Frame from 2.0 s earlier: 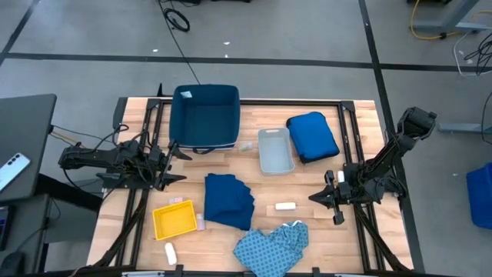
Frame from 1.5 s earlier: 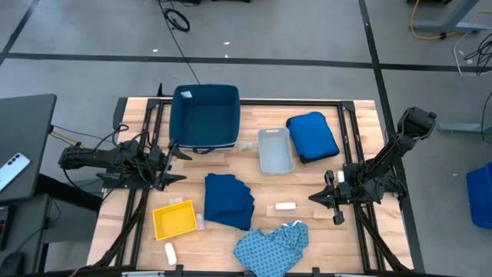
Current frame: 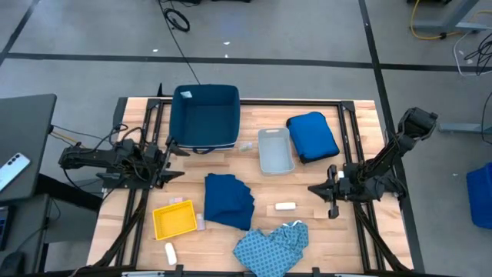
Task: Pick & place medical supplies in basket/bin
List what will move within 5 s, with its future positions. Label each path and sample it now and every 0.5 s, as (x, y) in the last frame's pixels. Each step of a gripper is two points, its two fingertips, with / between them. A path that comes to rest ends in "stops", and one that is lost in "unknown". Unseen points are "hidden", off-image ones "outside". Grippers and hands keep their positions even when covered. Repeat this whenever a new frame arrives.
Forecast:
white gauze roll: (285, 206) (285, 206) (285, 206) (285, 206) (285, 206) hidden hidden hidden (272, 207) (268, 185) (264, 162)
robot's left gripper: (191, 155)/(185, 173) (192, 153)/(187, 170) (199, 144)/(201, 162) (204, 142)/(206, 161) (206, 139)/(209, 158) (206, 139)/(209, 158) (206, 141)/(209, 160) (208, 142)/(210, 161) (210, 146)/(212, 165) stops
robot's right gripper: (308, 187)/(308, 187) (299, 170)/(300, 168) (278, 158)/(283, 145) (279, 182)/(279, 170) (285, 201)/(284, 188) (286, 211)/(285, 198) (285, 213)/(284, 201) (285, 211)/(284, 210) (271, 208)/(271, 206) (251, 198)/(251, 197) (258, 162)/(259, 161)

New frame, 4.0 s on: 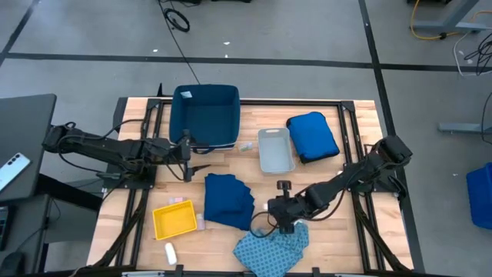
white gauze roll: (272, 207) (268, 185) (264, 162) (271, 155) (277, 153) stops
robot's right gripper: (271, 208)/(271, 206) (251, 198)/(251, 197) (258, 162)/(259, 161) (268, 153)/(269, 152) (272, 154)/(273, 151) (273, 159)/(276, 150) (286, 159)/(288, 150) (325, 177)/(329, 166) (332, 183)/(340, 175) (331, 191)/(338, 184) (338, 192)/(344, 184)

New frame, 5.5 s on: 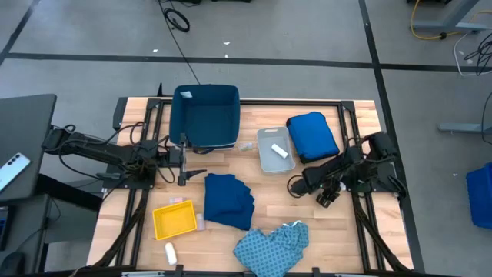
white gauze roll: (341, 180) hidden hidden (317, 175) (316, 175) hidden hidden hidden hidden hidden hidden
robot's right gripper: (340, 194)/(346, 185) (318, 200)/(322, 191) (304, 184)/(307, 175) (308, 182)/(306, 173) (309, 184)/(308, 179) (297, 186)/(297, 186) (284, 182)/(284, 182) (272, 165)/(272, 165) (272, 157)/(272, 156) (267, 163)/(268, 152) (261, 171)/(261, 160)

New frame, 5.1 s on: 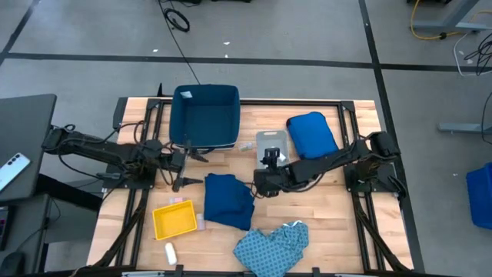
white gauze roll: (171, 253) (171, 253) hidden hidden hidden hidden hidden hidden (208, 252) (219, 206) (221, 176)
robot's left gripper: (209, 162)/(204, 182) (203, 185)/(193, 203) (198, 212)/(186, 229) (188, 234)/(174, 246) (184, 249)/(170, 263) (181, 250)/(166, 262) (179, 250)/(174, 254) (191, 252)/(189, 254) (216, 260)/(215, 262) (226, 204)/(226, 206) (226, 176)/(226, 178)
robot's right gripper: (260, 172)/(260, 161) (261, 170)/(262, 160) (262, 174)/(264, 164) (263, 176)/(265, 167) (263, 178)/(265, 169) (263, 180)/(265, 170) (262, 186)/(264, 177) (260, 192)/(262, 182) (258, 202)/(260, 190) (241, 206)/(243, 193) (237, 182)/(240, 169)

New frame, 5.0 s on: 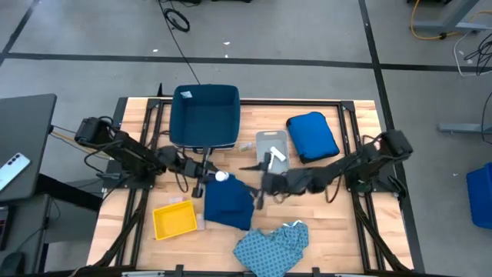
white gauze roll: (221, 176) (232, 169) (242, 162) (252, 155) (253, 155) (254, 154) (254, 154) (254, 153) (255, 153) (259, 151) (270, 142)
robot's left gripper: (226, 176)/(226, 178) (242, 155)/(241, 158) (253, 156)/(252, 158) (256, 157)/(255, 160) (255, 159)/(254, 161) (255, 153)/(248, 167) (243, 156)/(228, 168) (247, 152)/(235, 165) (241, 145)/(236, 162) (217, 145)/(215, 162) (210, 147)/(208, 165)
robot's right gripper: (237, 182)/(240, 169) (248, 165)/(249, 152) (248, 160)/(250, 147) (249, 157)/(251, 150) (250, 155)/(250, 153) (250, 156)/(251, 154) (252, 153)/(252, 152) (252, 153)/(253, 152) (253, 154)/(253, 152) (257, 149)/(257, 148) (269, 142)/(270, 141)

